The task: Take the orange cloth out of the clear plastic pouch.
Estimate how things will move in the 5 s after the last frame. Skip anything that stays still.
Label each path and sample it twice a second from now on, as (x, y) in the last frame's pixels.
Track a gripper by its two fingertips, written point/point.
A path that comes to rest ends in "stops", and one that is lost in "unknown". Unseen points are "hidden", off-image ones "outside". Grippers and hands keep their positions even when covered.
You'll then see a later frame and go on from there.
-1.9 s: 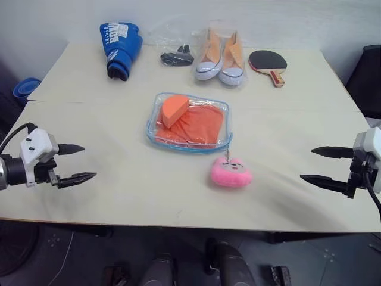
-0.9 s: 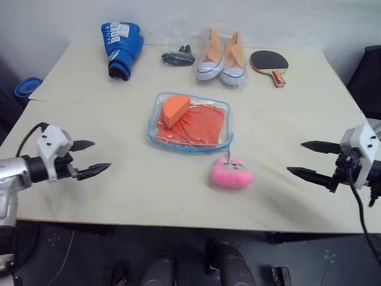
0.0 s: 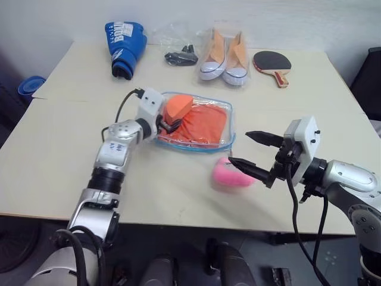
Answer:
orange half-round foam block: (179, 109) (173, 107) (98, 112) (61, 131) (57, 139) stops
clear plastic pouch with blue trim: (190, 123) (190, 123) (190, 123) (190, 123) (190, 123) (190, 123) (191, 123) (189, 131) (187, 138) (186, 140) (184, 141)
orange cloth: (190, 124) (190, 124) (190, 124) (190, 124) (190, 124) (190, 124) (192, 124) (189, 132) (186, 139) stops
pink plush keychain: (231, 173) (231, 173) (231, 173) (231, 173) (231, 173) (231, 173) (233, 173) (234, 176) (235, 179) (233, 181) (220, 186)
left gripper: (166, 106)/(182, 121) (161, 103)/(177, 112) (86, 110)/(104, 115) (52, 137)/(74, 139) (98, 117)/(114, 138) (140, 119)/(146, 142) (169, 130)/(167, 145) (166, 141)/(166, 156) (164, 151)/(165, 166) (154, 148)/(154, 164) (161, 155)/(160, 172)
right gripper: (245, 133)/(228, 158) (241, 135)/(225, 160) (229, 143)/(217, 172) (221, 147)/(213, 177) (223, 148)/(215, 178) (228, 148)/(217, 176) (232, 148)/(218, 175) (238, 156)/(226, 184) (244, 164)/(233, 192) (242, 176)/(236, 193) (229, 186)/(227, 196)

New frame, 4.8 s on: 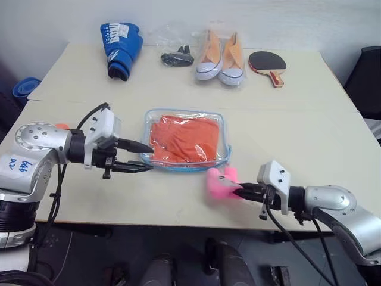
clear plastic pouch with blue trim: (185, 140) (183, 141) (180, 142) (182, 142) (182, 141) (181, 140) (180, 139) (185, 138) (190, 136) (196, 135) (196, 133)
orange cloth: (184, 141) (183, 142) (182, 142) (183, 142) (184, 141) (183, 140) (182, 139) (186, 138) (191, 136) (195, 135) (195, 133)
pink plush keychain: (224, 184) (213, 189) (202, 195) (206, 195) (207, 193) (206, 192) (205, 191) (198, 182) (189, 173) (180, 164) (182, 164)
left gripper: (154, 150)/(154, 167) (173, 162)/(171, 178) (193, 173)/(188, 189) (207, 188)/(201, 204) (208, 191)/(199, 207) (206, 192)/(200, 202) (204, 194)/(201, 197) (193, 180)/(191, 183) (180, 168)/(179, 172) (167, 157)/(167, 161) (170, 158)/(169, 163)
right gripper: (236, 185)/(233, 191) (220, 189)/(219, 203) (204, 192)/(205, 214) (232, 179)/(230, 205) (227, 161)/(228, 184) (217, 162)/(218, 175) (207, 166)/(207, 169) (215, 163)/(216, 170) (224, 160)/(226, 172) (233, 157)/(235, 173) (217, 156)/(219, 167)

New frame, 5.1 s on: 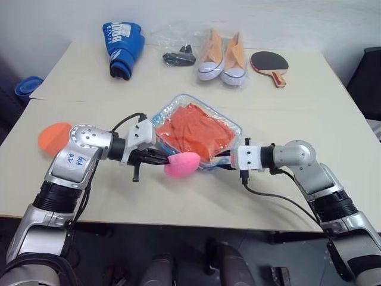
clear plastic pouch with blue trim: (196, 133) (195, 132) (202, 136) (211, 143) (220, 150) (225, 153) (225, 153) (223, 153) (223, 153) (222, 153) (230, 152)
orange cloth: (195, 133) (194, 132) (202, 136) (211, 143) (220, 151) (224, 154) (224, 154) (223, 153) (223, 153) (223, 153) (229, 153)
pink plush keychain: (182, 164) (185, 164) (177, 162) (163, 158) (149, 154) (154, 163) (158, 164) (158, 164) (157, 167) (155, 169) (161, 168)
left gripper: (170, 158)/(170, 163) (172, 158)/(171, 163) (163, 156)/(163, 160) (150, 154)/(150, 158) (136, 152)/(138, 156) (121, 138)/(127, 153) (148, 129)/(148, 149) (183, 136)/(175, 156) (183, 144)/(174, 161) (181, 152)/(178, 159) (191, 153)/(190, 157)
right gripper: (214, 156)/(216, 166) (214, 162)/(215, 165) (232, 163)/(232, 166) (245, 167)/(247, 174) (259, 171)/(261, 181) (263, 162)/(257, 187) (257, 156)/(245, 183) (252, 157)/(239, 184) (252, 159)/(239, 185) (252, 158)/(239, 184) (248, 160)/(235, 187)

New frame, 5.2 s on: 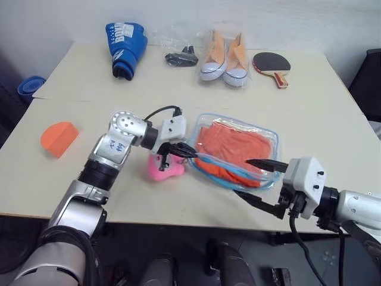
clear plastic pouch with blue trim: (235, 151) (246, 143) (248, 143) (249, 142) (249, 142) (247, 140) (246, 139) (240, 134) (231, 127) (220, 117) (229, 132)
orange cloth: (233, 153) (243, 144) (244, 144) (245, 144) (245, 143) (243, 141) (243, 141) (258, 156) (274, 172) (304, 183) (318, 166)
pink plush keychain: (165, 166) (182, 166) (185, 164) (187, 164) (188, 164) (188, 164) (191, 163) (193, 159) (193, 155) (193, 150) (191, 164)
left gripper: (198, 153)/(198, 156) (217, 147)/(217, 150) (220, 147)/(220, 149) (223, 147)/(223, 149) (224, 146)/(224, 148) (224, 145)/(224, 147) (224, 144)/(224, 146) (212, 133)/(212, 135) (196, 121)/(196, 124) (180, 111)/(180, 113) (190, 135)/(189, 139)
right gripper: (245, 161)/(233, 189) (248, 165)/(235, 182) (252, 160)/(244, 171) (252, 154)/(243, 169) (250, 157)/(243, 170) (242, 150)/(239, 156) (238, 153)/(236, 156) (262, 168)/(261, 172) (287, 182)/(288, 186) (322, 195)/(323, 198) (321, 174)/(320, 177)

